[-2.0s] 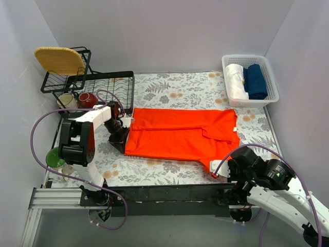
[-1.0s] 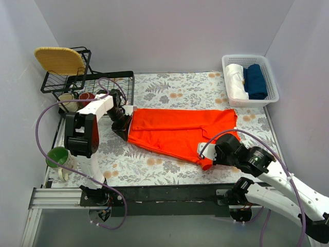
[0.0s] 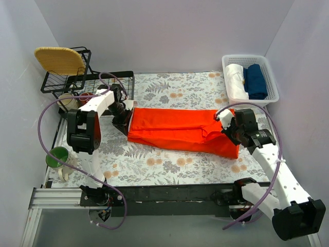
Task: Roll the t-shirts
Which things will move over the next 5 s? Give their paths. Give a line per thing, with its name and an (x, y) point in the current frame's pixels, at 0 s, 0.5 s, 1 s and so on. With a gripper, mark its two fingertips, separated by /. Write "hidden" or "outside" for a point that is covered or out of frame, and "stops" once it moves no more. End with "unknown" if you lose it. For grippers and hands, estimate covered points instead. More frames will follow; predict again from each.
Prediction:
orange t-shirt: (186, 130) (185, 128) (185, 128) (185, 127) (185, 127) (185, 127) (182, 127) (177, 128) (170, 127) (163, 124) (164, 125)
robot's left gripper: (127, 135)/(128, 135) (129, 127)/(130, 127) (129, 126)/(130, 126) (129, 125)/(130, 125) (127, 122)/(131, 123) (125, 127)/(129, 127) (135, 130)/(138, 130) (129, 142)/(132, 143) (119, 150)/(123, 152) (131, 140)/(132, 140) (135, 148)/(136, 148)
robot's right gripper: (232, 135)/(232, 135) (231, 124)/(231, 124) (229, 120)/(229, 120) (226, 115)/(226, 115) (224, 109)/(227, 106) (223, 124)/(229, 117) (225, 137)/(228, 133) (222, 134)/(224, 130) (205, 113)/(207, 109) (216, 86)/(216, 86) (211, 105)/(211, 105)

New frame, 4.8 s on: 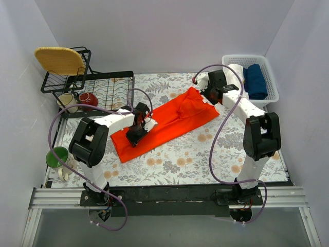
orange t-shirt: (163, 124) (165, 127) (168, 130) (170, 132) (175, 132) (179, 131) stops
robot's left gripper: (134, 146)/(135, 147) (140, 152)/(141, 153) (168, 155)/(168, 155) (162, 156)/(162, 157) (167, 160)/(167, 161) (188, 159)/(189, 160) (163, 117)/(172, 131) (145, 116)/(156, 132) (153, 155)/(147, 168) (161, 166)/(156, 173) (164, 167)/(160, 172)
robot's right gripper: (214, 99)/(214, 99) (205, 106)/(205, 106) (195, 93)/(195, 93) (196, 91)/(196, 91) (194, 107)/(194, 107) (190, 98)/(190, 98) (198, 87)/(204, 82) (208, 135)/(214, 123) (210, 160)/(208, 150) (206, 178)/(200, 170) (200, 179)/(195, 172)

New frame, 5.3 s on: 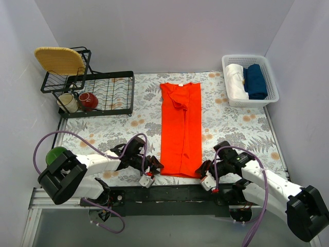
orange t-shirt: (181, 131) (181, 131) (181, 131) (181, 129) (181, 127) (180, 124) (180, 122) stops
robot's left gripper: (164, 168)/(160, 173) (164, 171)/(162, 174) (163, 173)/(162, 174) (164, 168)/(164, 169) (163, 153)/(163, 154) (162, 148)/(162, 149) (163, 145)/(163, 146) (162, 142)/(163, 142) (158, 137)/(162, 142) (159, 136)/(164, 144) (153, 139)/(160, 145)
robot's right gripper: (200, 178)/(195, 172) (201, 178)/(196, 173) (199, 176)/(199, 176) (200, 171)/(200, 171) (197, 164)/(197, 164) (196, 155)/(196, 155) (196, 152)/(196, 152) (194, 145)/(194, 145) (193, 142)/(194, 139) (193, 137)/(195, 131) (192, 143)/(196, 135)

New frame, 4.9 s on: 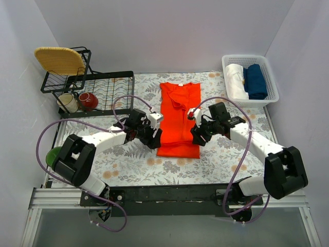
robot's left gripper: (154, 139)/(161, 146) (155, 139)/(161, 142) (159, 141)/(162, 142) (162, 142)/(162, 142) (163, 137)/(164, 137) (163, 135)/(164, 135) (160, 132)/(164, 134) (166, 141)/(166, 151) (166, 150)/(164, 159) (168, 151)/(168, 152) (169, 148)/(169, 148)
robot's right gripper: (192, 142)/(196, 135) (193, 145)/(198, 138) (192, 145)/(196, 140) (196, 143)/(196, 142) (198, 140)/(198, 140) (198, 140)/(198, 140) (198, 134)/(201, 131) (203, 128)/(208, 123) (205, 135)/(210, 129) (200, 151)/(203, 141) (197, 161)/(197, 149)

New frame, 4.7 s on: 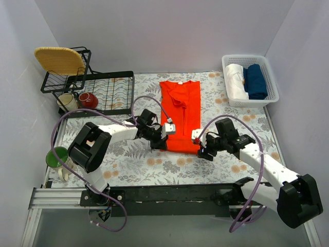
orange t-shirt: (180, 117) (180, 117) (179, 116) (179, 117) (180, 119) (180, 120) (180, 122) (179, 125) (178, 125) (177, 123) (176, 121)
robot's left gripper: (167, 149)/(167, 150) (169, 146)/(169, 147) (167, 143)/(167, 143) (161, 141)/(164, 146) (167, 145)/(167, 157) (166, 147)/(166, 153) (167, 150)/(167, 151) (163, 150)/(163, 151) (162, 149)/(162, 150) (160, 145)/(161, 148) (155, 133)/(157, 142)
robot's right gripper: (198, 156)/(199, 145) (196, 160)/(196, 148) (192, 157)/(192, 146) (190, 145)/(190, 145) (192, 151)/(192, 151) (192, 152)/(192, 151) (195, 156)/(195, 155) (195, 153)/(195, 153) (193, 148)/(193, 148) (192, 146)/(192, 146) (192, 144)/(192, 144)

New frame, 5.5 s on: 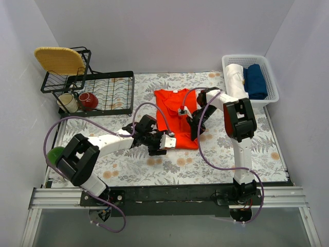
orange t-shirt: (177, 120) (176, 120) (176, 119) (175, 118) (174, 118) (174, 119) (174, 120) (175, 121) (177, 126) (178, 129) (178, 129)
robot's left gripper: (165, 143)/(164, 154) (165, 146)/(165, 147) (164, 141)/(164, 142) (165, 139)/(166, 140) (163, 137)/(164, 139) (161, 136)/(163, 147) (165, 142)/(166, 153) (163, 145)/(163, 147) (161, 149)/(161, 150) (163, 148)/(163, 149) (162, 145)/(162, 146)
robot's right gripper: (192, 140)/(192, 140) (192, 141)/(191, 138) (194, 151)/(193, 133) (188, 148)/(188, 131) (187, 138)/(187, 136) (188, 141)/(188, 141) (187, 141)/(187, 141) (186, 143)/(186, 142) (189, 152)/(189, 151) (191, 150)/(191, 150) (189, 147)/(188, 147)

